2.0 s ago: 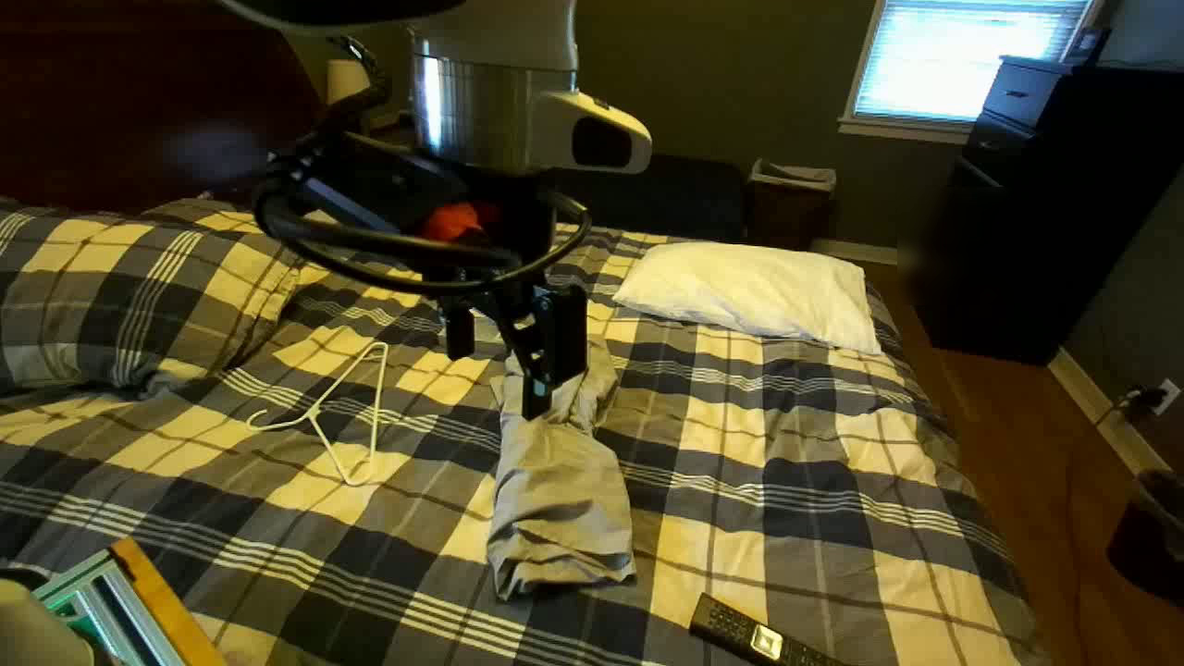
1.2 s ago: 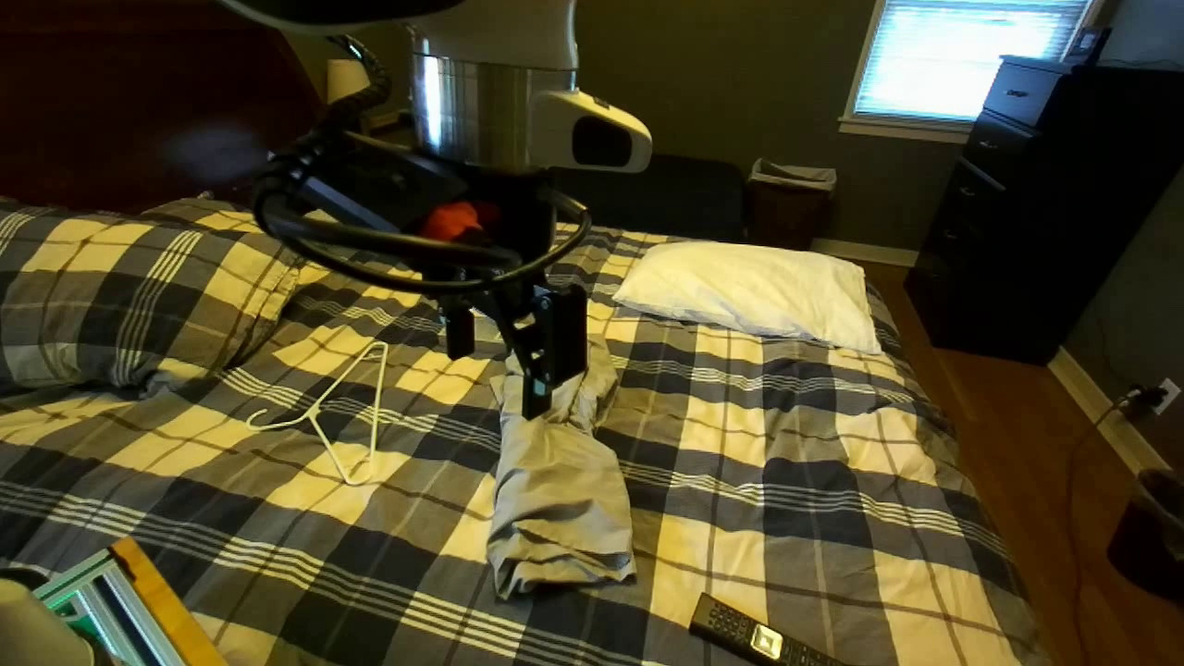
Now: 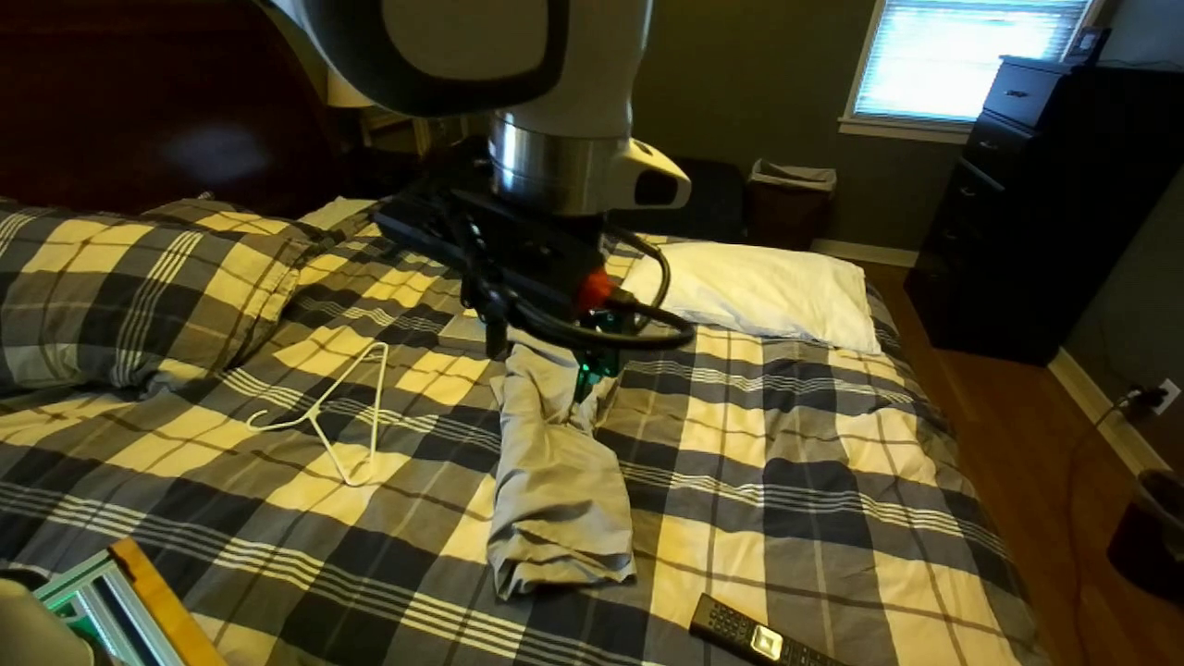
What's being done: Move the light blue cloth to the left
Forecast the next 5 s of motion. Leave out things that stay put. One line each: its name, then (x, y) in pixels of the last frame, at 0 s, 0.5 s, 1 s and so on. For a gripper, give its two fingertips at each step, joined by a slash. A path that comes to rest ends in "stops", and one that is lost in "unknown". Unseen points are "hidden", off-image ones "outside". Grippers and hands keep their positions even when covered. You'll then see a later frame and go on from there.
gripper: (582, 397)/(501, 357) (623, 421)/(546, 384) (629, 420)/(553, 384) (627, 417)/(550, 386) (625, 439)/(555, 415) (629, 438)/(560, 414) (629, 438)/(560, 414) (629, 438)/(560, 414) (636, 434)/(570, 415) (651, 466)/(594, 450) (639, 483)/(587, 468)

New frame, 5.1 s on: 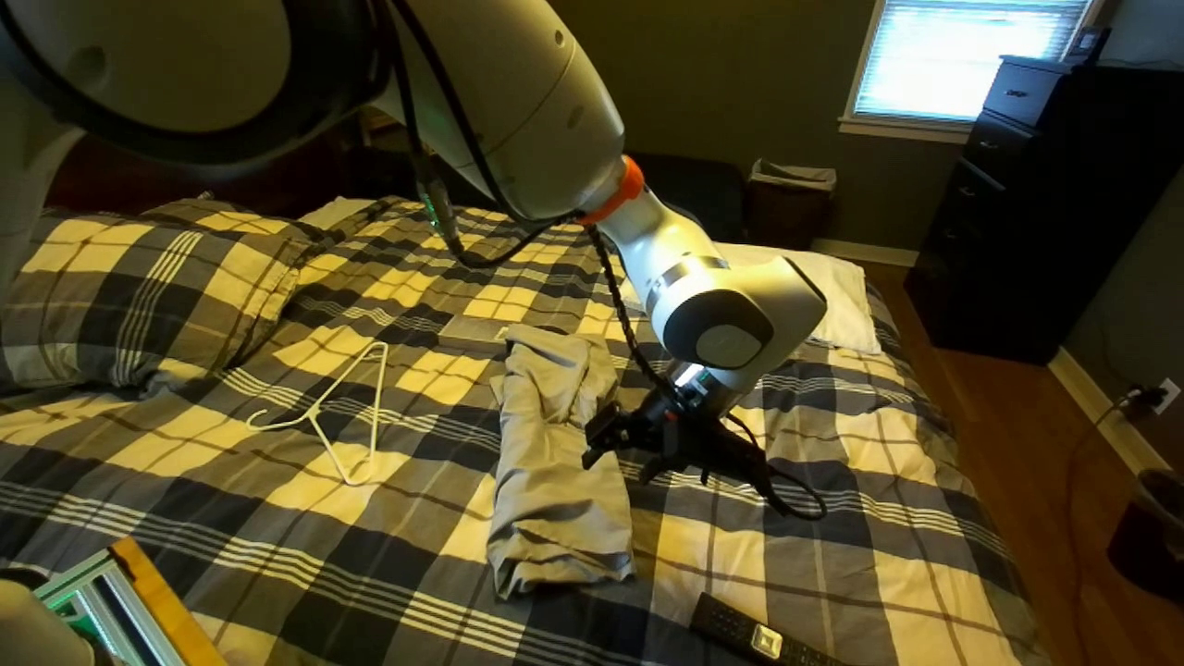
light blue cloth: (559, 470) (559, 470) (559, 470) (559, 470) (559, 470) (555, 467) (531, 457) (526, 454) (510, 442) (495, 435) (493, 432)
gripper: (640, 482)/(587, 468) (626, 479)/(577, 467) (634, 500)/(586, 491) (634, 520)/(588, 514) (612, 531)/(591, 528) (566, 504)/(565, 504) (507, 474)/(506, 474) (497, 466)/(496, 466) (459, 460)/(459, 460) (418, 461)/(416, 462) (455, 431)/(435, 445)

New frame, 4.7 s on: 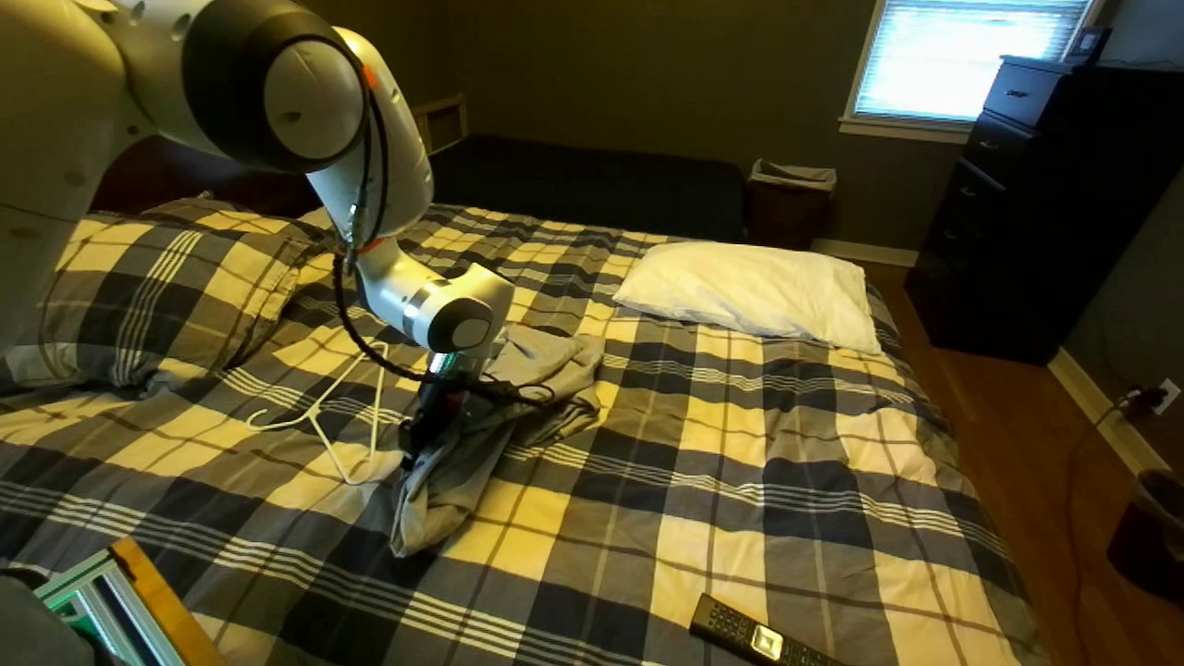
gripper: (417, 463)/(409, 468) (479, 404)/(450, 423) (579, 342)/(534, 367) (605, 341)/(557, 358) (643, 357)/(596, 356) (649, 364)/(604, 359) (647, 367)/(602, 362) (645, 367)/(600, 361) (631, 394)/(591, 380) (608, 407)/(581, 394) (592, 401)/(587, 399)

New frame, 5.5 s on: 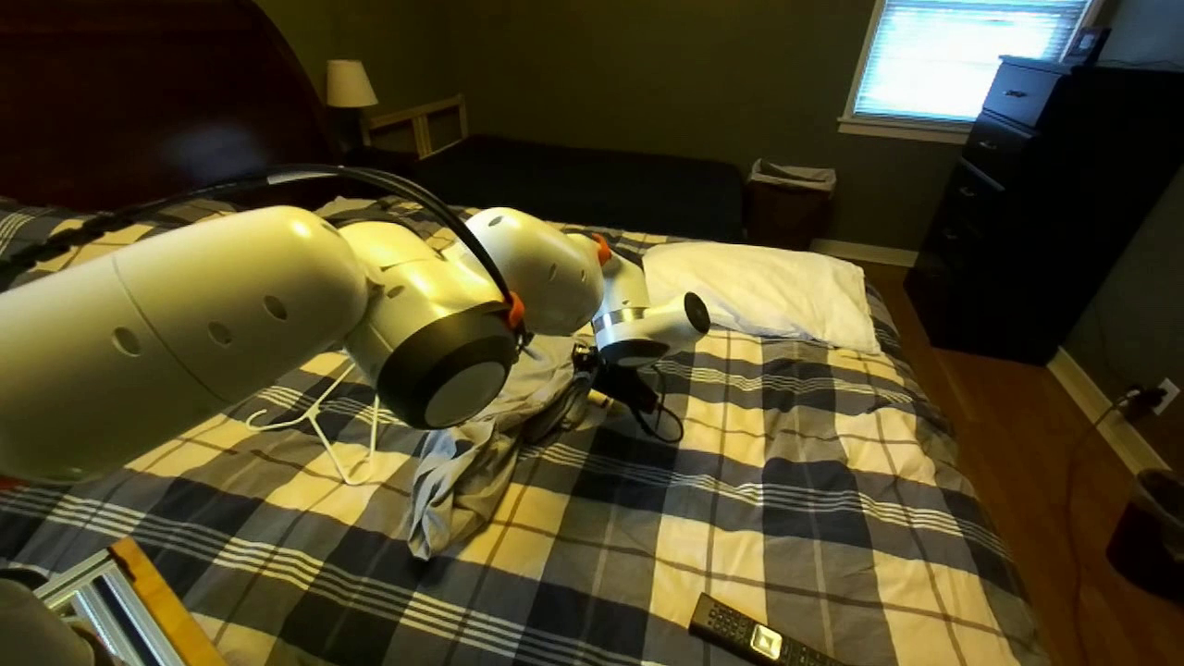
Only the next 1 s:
light blue cloth: (496, 429) (461, 440) (426, 451)
gripper: (579, 378)/(576, 377) (498, 329)/(496, 328) (442, 354)/(432, 353)

